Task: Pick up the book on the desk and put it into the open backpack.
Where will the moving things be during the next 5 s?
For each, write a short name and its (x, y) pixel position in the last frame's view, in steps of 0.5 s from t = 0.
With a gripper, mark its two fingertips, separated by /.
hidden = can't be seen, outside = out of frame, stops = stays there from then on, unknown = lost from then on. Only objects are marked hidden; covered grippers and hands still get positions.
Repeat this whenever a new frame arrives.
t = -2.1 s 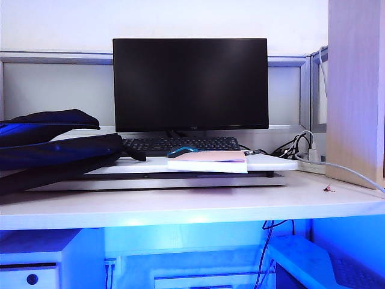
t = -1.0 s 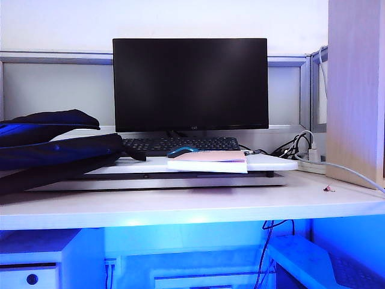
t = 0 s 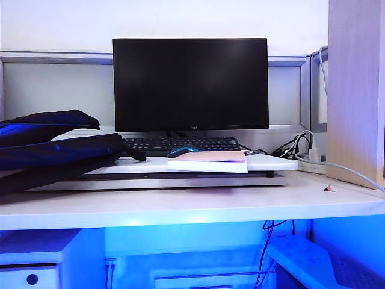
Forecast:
pink-covered book: (208, 161) (208, 161) (208, 161) (208, 161) (208, 161) (208, 161) (207, 160) (196, 148) (159, 113) (138, 110) (131, 116)
black backpack: (53, 149) (53, 149) (53, 149) (53, 149) (53, 149) (53, 149) (53, 149) (54, 148) (57, 143) (74, 140) (86, 139)
robot's left gripper: outside outside (19, 46)/outside (33, 86)/(44, 41) (39, 115)/(51, 73) (41, 121)/(53, 80) (41, 128)/(54, 87) (52, 128)/(61, 100) (62, 97)/(63, 95) (111, 70)/(111, 68) (126, 58)/(125, 55)
robot's right gripper: outside outside (273, 25)/(281, 73) (255, 115)/(261, 158) (243, 135)/(251, 174) (234, 137)/(242, 175) (227, 160)/(229, 171) (219, 149)/(220, 154) (181, 100)/(181, 105) (156, 93)/(157, 99) (157, 113)/(158, 118)

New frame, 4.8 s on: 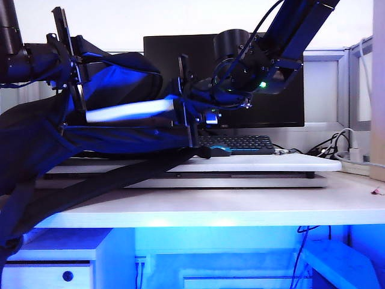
pink-covered book: (131, 114) (131, 119) (127, 135) (122, 154) (123, 162) (124, 165) stops
black backpack: (82, 138) (91, 139) (90, 147) (85, 159) (86, 169) (86, 171) stops
robot's left gripper: (123, 58)/(122, 56) (144, 56)/(144, 54) (134, 74)/(129, 30) (133, 96)/(130, 49) (174, 20)/outside outside outside outside outside outside outside
robot's right gripper: (151, 107)/(152, 113) (151, 115)/(152, 120) (155, 99)/(164, 134) (197, 101)/(209, 135) (197, 94)/(211, 127) (234, 55)/(240, 61) outside outside outside outside outside

